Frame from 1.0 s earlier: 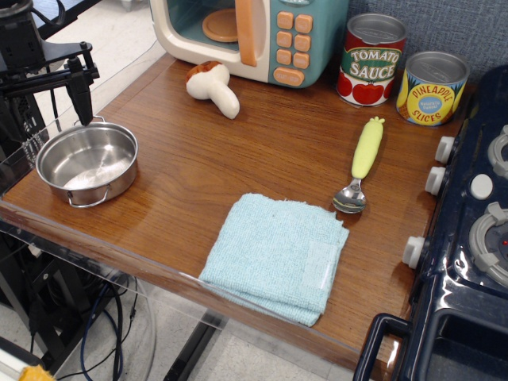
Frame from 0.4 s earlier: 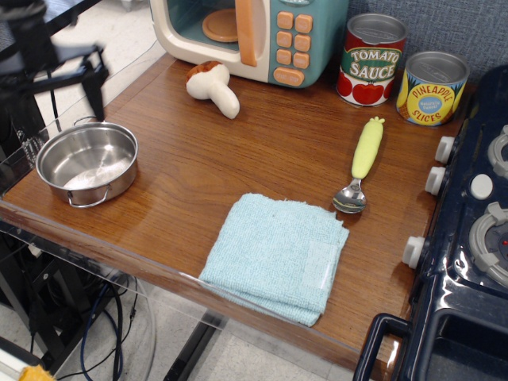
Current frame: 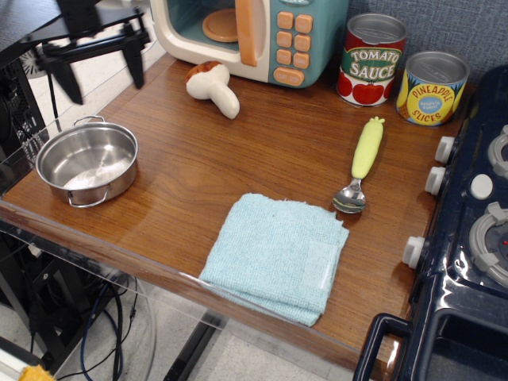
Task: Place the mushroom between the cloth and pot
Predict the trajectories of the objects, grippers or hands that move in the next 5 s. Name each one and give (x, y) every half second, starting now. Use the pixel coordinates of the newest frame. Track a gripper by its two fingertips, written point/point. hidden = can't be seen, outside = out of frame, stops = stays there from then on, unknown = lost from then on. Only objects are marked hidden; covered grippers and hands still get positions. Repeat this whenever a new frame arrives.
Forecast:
white toy mushroom with brown cap: (213, 87) (213, 87) (213, 87) (214, 87) (212, 81) (199, 73) (185, 64) (163, 90) (146, 164) (154, 199) (155, 199)
black robot gripper: (79, 104)/(140, 88) (144, 103)/(198, 90) (185, 112)/(235, 102) (212, 122)/(259, 115) (219, 116)/(252, 111) (211, 107)/(235, 103) (203, 98)/(217, 96) (181, 125)/(197, 122) (156, 201)/(172, 199) (154, 237)/(176, 237) (144, 237)/(190, 238)

